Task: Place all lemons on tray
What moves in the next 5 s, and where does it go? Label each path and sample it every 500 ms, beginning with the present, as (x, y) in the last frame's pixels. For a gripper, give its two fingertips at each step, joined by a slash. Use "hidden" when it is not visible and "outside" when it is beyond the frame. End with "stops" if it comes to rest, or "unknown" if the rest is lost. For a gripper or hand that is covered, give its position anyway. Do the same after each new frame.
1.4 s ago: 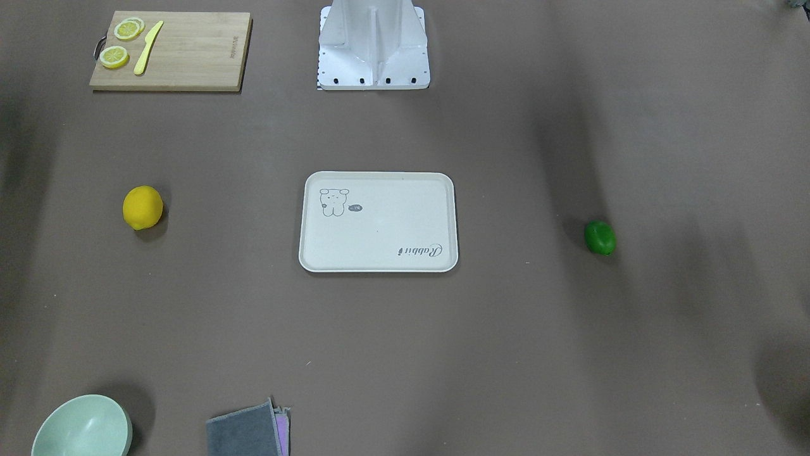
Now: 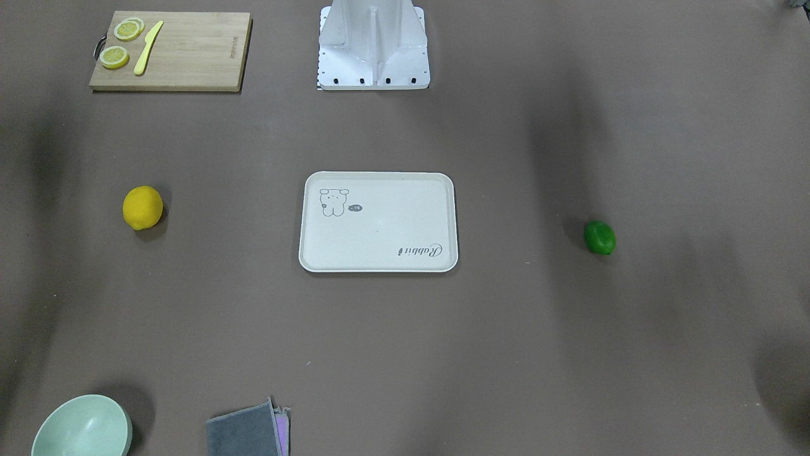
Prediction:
yellow lemon: (143, 208) (143, 208) (143, 208) (143, 208) (143, 208) (144, 210) (144, 211) (151, 215) (182, 227) (251, 224) (326, 218)
green lime: (600, 238) (600, 238) (600, 238) (600, 238) (600, 237) (603, 233) (606, 229) (615, 223) (644, 210) (661, 200) (676, 192)
robot's left gripper: outside outside/(782, 175) (731, 183)/(688, 194) (660, 209)/(618, 219) (629, 229)/(589, 238) (616, 235)/(581, 241) (604, 236)/(582, 239) (624, 217)/(600, 220) (675, 204)/(649, 208) (700, 194)/(673, 198) (686, 188)/(658, 191)
robot's right gripper: outside (60, 198)/(9, 199) (121, 194)/(75, 202) (141, 201)/(97, 208) (156, 203)/(113, 211) (163, 201)/(122, 209) (158, 203)/(124, 209) (171, 208)/(140, 215) (232, 230)/(200, 241) (308, 232)/(279, 246) (342, 205)/(315, 220)

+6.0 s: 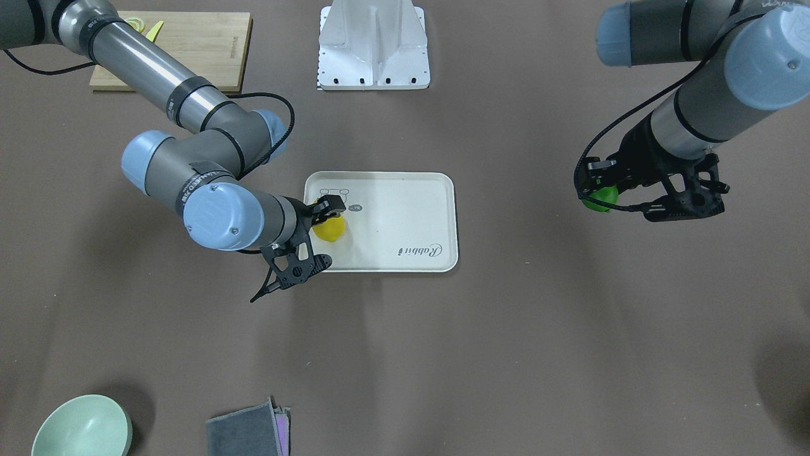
green lime: (600, 195) (538, 189) (481, 198) (424, 209) (416, 219) stops
robot's left gripper: (608, 192)/(580, 193) (552, 186)/(524, 188) (473, 189)/(446, 190) (430, 214)/(405, 212) (424, 225)/(401, 223) (437, 225)/(394, 222) (524, 239)/(478, 233) (697, 250)/(646, 241) (792, 231)/(740, 224) outside/(776, 145) outside
robot's right gripper: (334, 212)/(295, 233) (265, 234)/(224, 251) (173, 218)/(136, 231) (99, 222)/(60, 235) (12, 223)/outside outside outside outside outside outside outside

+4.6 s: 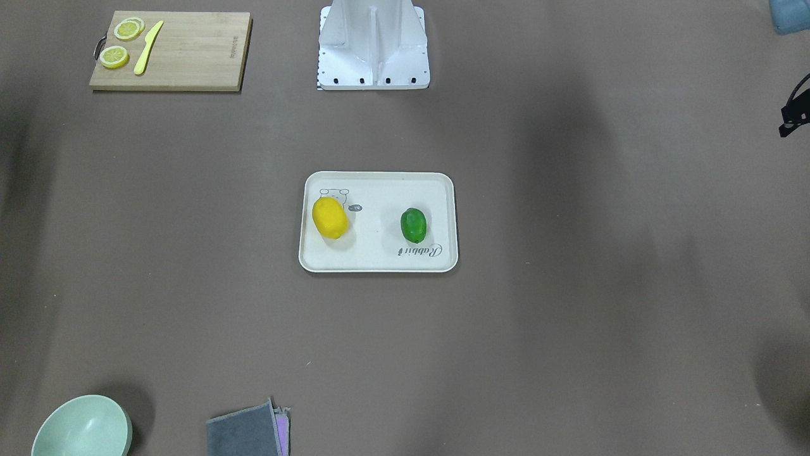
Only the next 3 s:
robot's left gripper: outside/(784, 134) outside outside stops

